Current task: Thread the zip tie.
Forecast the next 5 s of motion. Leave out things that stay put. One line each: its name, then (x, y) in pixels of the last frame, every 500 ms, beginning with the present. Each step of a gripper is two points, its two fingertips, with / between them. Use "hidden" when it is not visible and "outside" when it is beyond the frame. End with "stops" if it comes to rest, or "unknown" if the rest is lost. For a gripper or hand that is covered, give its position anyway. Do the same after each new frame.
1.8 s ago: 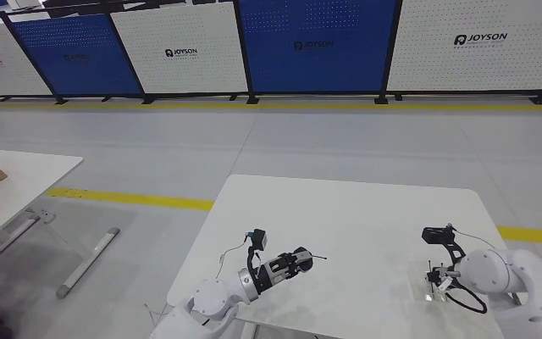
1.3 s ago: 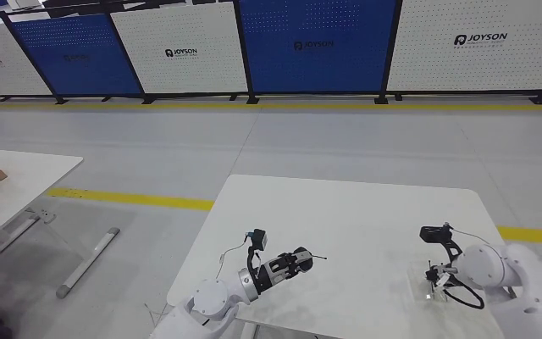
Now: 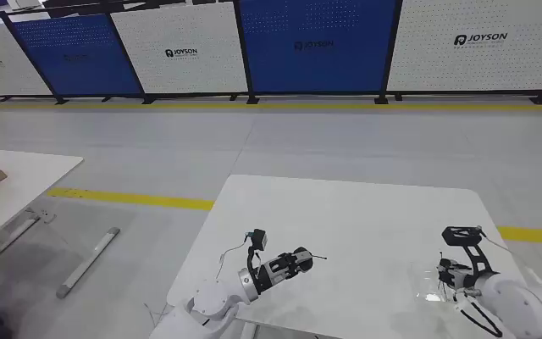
black zip tie: (309, 255) (315, 266) (321, 276) (327, 286) (331, 267) (331, 267) (331, 267) (331, 267) (332, 268) (335, 269) (337, 270)
black zip tie: (440, 270) (439, 266) (438, 262) (438, 258) (438, 258) (429, 262) (427, 262) (424, 261) (420, 263) (419, 263) (392, 263)
robot's left gripper: (312, 252)/(312, 251) (312, 252)/(312, 251) (325, 269)/(325, 269) (333, 284)/(333, 284) (336, 263)/(336, 263) (336, 263)/(336, 263) (336, 263)/(336, 263) (336, 263)/(336, 263) (335, 263)/(335, 263) (339, 265)/(340, 265) (341, 266)/(341, 266)
robot's right gripper: (438, 268)/(438, 268) (434, 254)/(434, 254) (434, 254)/(434, 254) (434, 254)/(434, 254) (434, 254)/(434, 254) (430, 255)/(430, 255) (421, 258)/(421, 258) (415, 258)/(415, 258) (415, 258)/(415, 258) (414, 257)/(415, 257) (393, 258)/(393, 259)

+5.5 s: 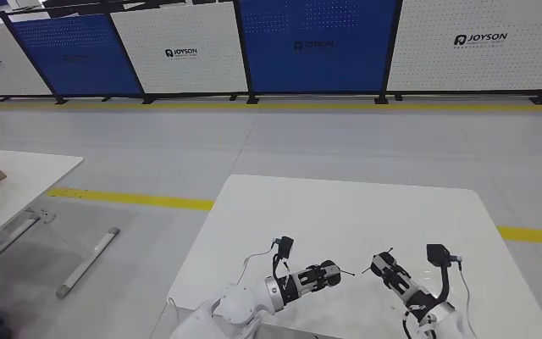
black zip tie: (378, 261) (378, 261) (378, 261) (391, 275) (391, 278) (393, 276) (394, 275) (389, 272) (384, 268) (378, 265) (370, 263)
robot's right gripper: (372, 256)/(373, 257) (373, 256)/(373, 256) (373, 256)/(373, 256) (386, 270)/(386, 270) (386, 272)/(386, 272) (386, 272)/(386, 272) (389, 268)/(389, 269) (377, 266)/(377, 266) (389, 260)/(389, 260) (371, 259)/(371, 259) (372, 256)/(372, 256)

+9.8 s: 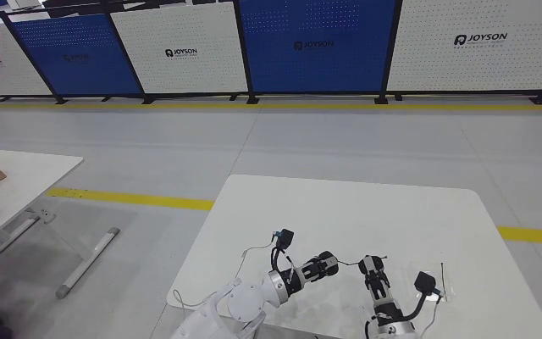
robot's left gripper: (338, 257)/(339, 257) (338, 257)/(339, 257) (340, 258)/(340, 258) (342, 258)/(342, 258) (342, 258)/(342, 258) (343, 258)/(343, 258) (340, 263)/(349, 260) (348, 262)/(352, 260) stops

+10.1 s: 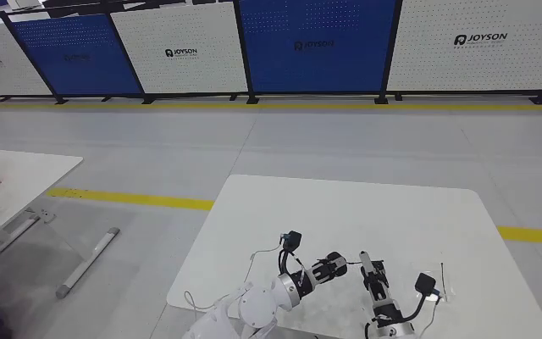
robot's left gripper: (347, 257)/(347, 257) (346, 256)/(346, 256) (351, 258)/(351, 258) (350, 259)/(351, 259) (341, 258)/(352, 253) (346, 255)/(346, 255) (348, 256)/(349, 256) (344, 258)/(353, 254) (334, 262)/(354, 253) (340, 257)/(352, 253) (347, 254)/(347, 254)

